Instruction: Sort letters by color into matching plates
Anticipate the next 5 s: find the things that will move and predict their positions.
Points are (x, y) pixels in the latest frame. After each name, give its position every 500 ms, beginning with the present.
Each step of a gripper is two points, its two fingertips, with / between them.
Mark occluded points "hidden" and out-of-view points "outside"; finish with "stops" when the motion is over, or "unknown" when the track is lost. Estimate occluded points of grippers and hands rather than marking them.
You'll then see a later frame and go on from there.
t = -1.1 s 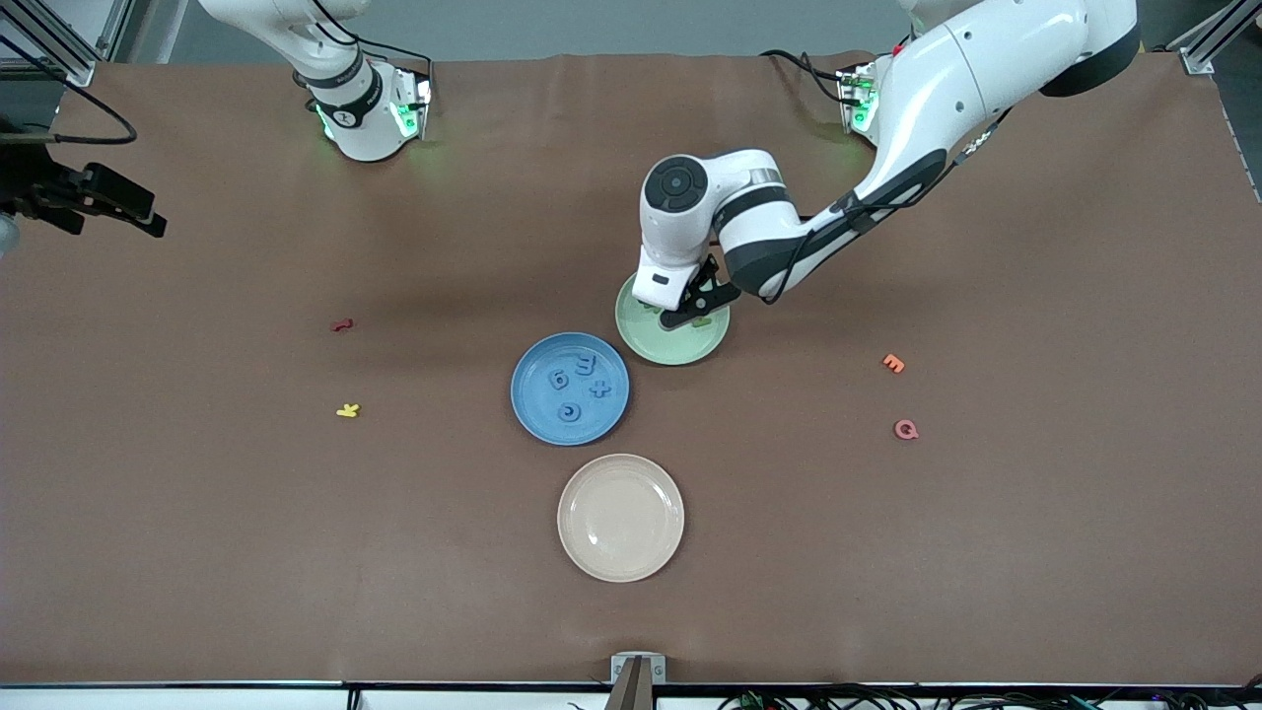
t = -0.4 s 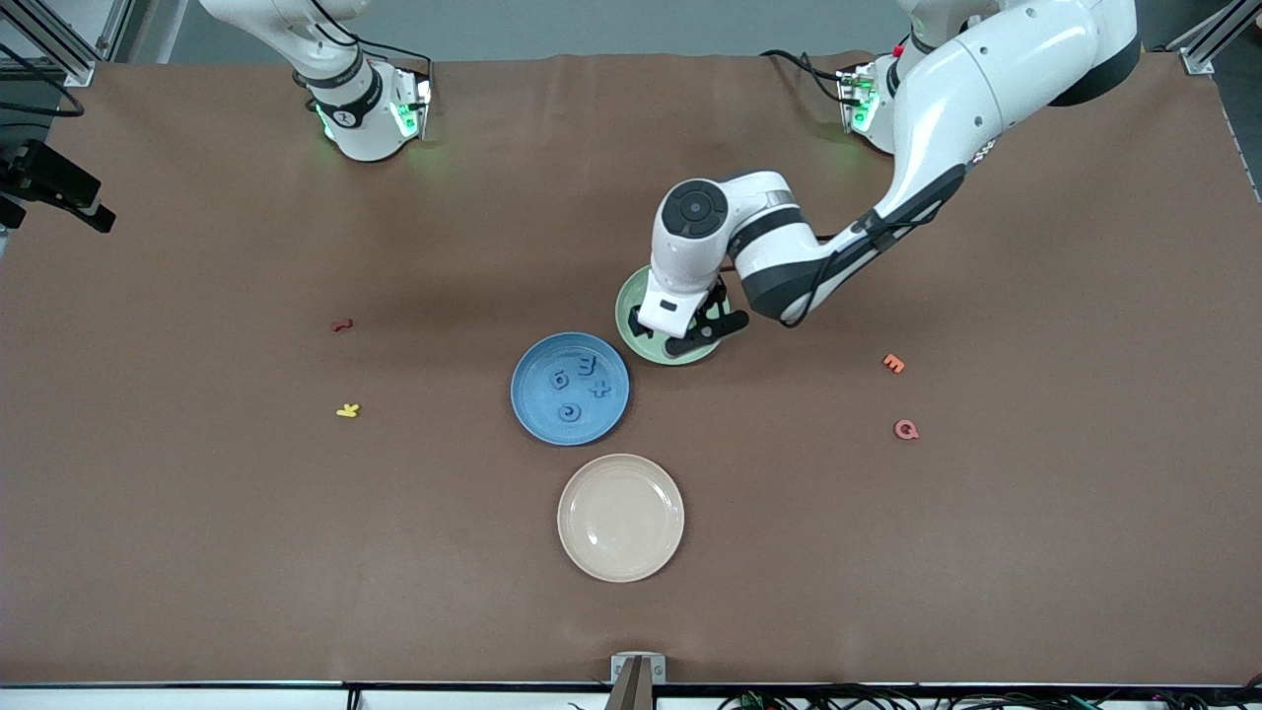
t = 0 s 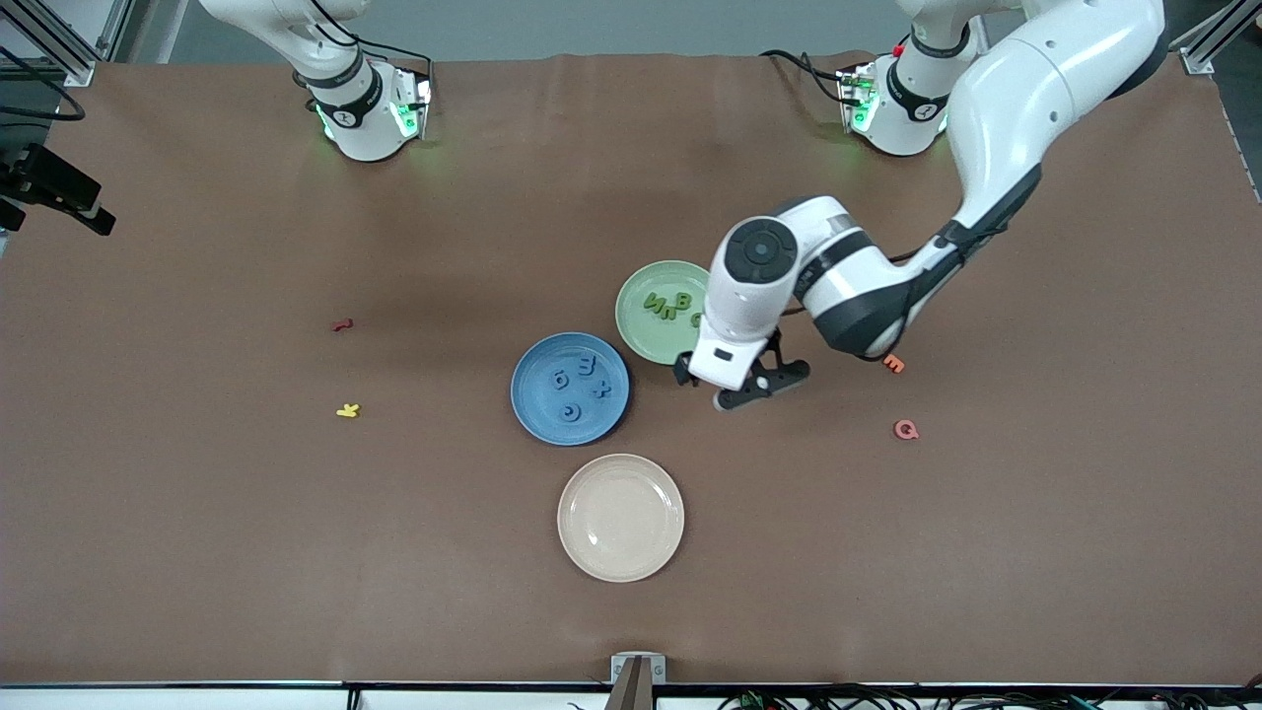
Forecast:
robot's left gripper: (694, 381)/(747, 360) (775, 427)/(834, 411) (825, 435)/(889, 418) (910, 425)/(982, 408) (919, 409)/(993, 394) (970, 385)/(1046, 370) (1043, 324)/(1123, 314) (1071, 287)/(1158, 282) (1060, 260)/(1147, 257) stops
robot's right gripper: (27, 225)/(111, 229) (28, 227)/(112, 231) (26, 233)/(110, 236) (24, 240)/(109, 243) (23, 250)/(108, 253) (24, 253)/(108, 257) (23, 253)/(108, 257) (23, 253)/(108, 257) (24, 252)/(108, 256) (45, 242)/(126, 246) (47, 242)/(128, 246)

